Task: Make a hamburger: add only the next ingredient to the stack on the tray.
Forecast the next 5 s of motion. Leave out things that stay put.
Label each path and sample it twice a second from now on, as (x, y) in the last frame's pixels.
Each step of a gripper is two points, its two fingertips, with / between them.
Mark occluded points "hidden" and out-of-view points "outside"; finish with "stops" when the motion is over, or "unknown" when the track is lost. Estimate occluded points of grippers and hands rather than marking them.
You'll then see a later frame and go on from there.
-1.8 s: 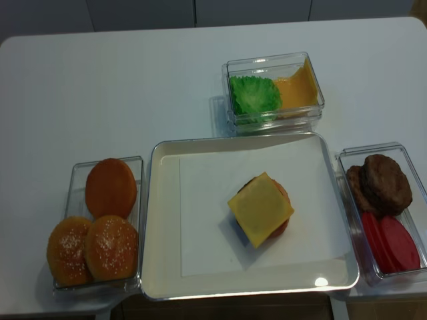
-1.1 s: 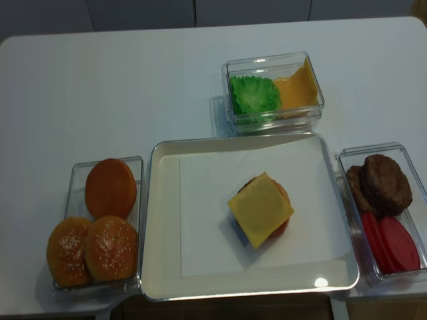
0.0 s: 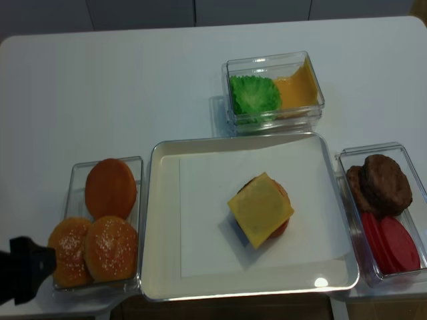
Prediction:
sesame top bun: (71, 252) (71, 252) (71, 252) (71, 252) (71, 252) (71, 252) (73, 251) (72, 242) (69, 219) (66, 196) (78, 178)
black gripper: (55, 257)/(48, 268) (68, 225)/(56, 239) (71, 229)/(55, 242) (74, 231)/(54, 245) (76, 231)/(55, 246) (76, 237)/(57, 250) (73, 243)/(60, 252) (72, 235)/(60, 244) (68, 211)/(56, 220) (63, 187)/(52, 197) (75, 169)/(64, 180)

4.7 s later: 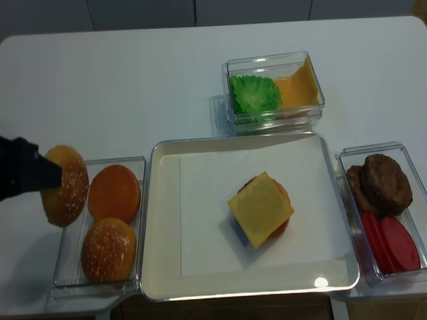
sesame top bun: (64, 185) (90, 172) (124, 163) (187, 165) (250, 168) (265, 172) (270, 184) (271, 187) (270, 190) (269, 193) (270, 194)
black gripper: (61, 176)/(51, 187) (86, 163)/(74, 174) (119, 153)/(107, 165) (183, 155)/(172, 167) (247, 158)/(236, 168) (262, 161)/(251, 172) (267, 172)/(256, 183) (268, 175)/(256, 186) (266, 178)/(255, 188) (264, 182)/(254, 192) (264, 184)/(254, 194)

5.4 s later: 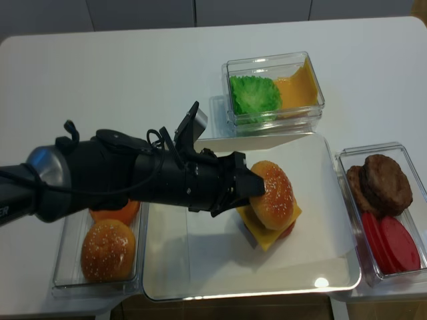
black gripper: (264, 187)/(254, 197) (263, 182)/(249, 196) (262, 177)/(245, 195) (263, 177)/(243, 197) (264, 181)/(244, 200) (247, 182)/(229, 198) (202, 179)/(189, 188) (112, 192)/(102, 200) (53, 211)/(44, 223) outside outside

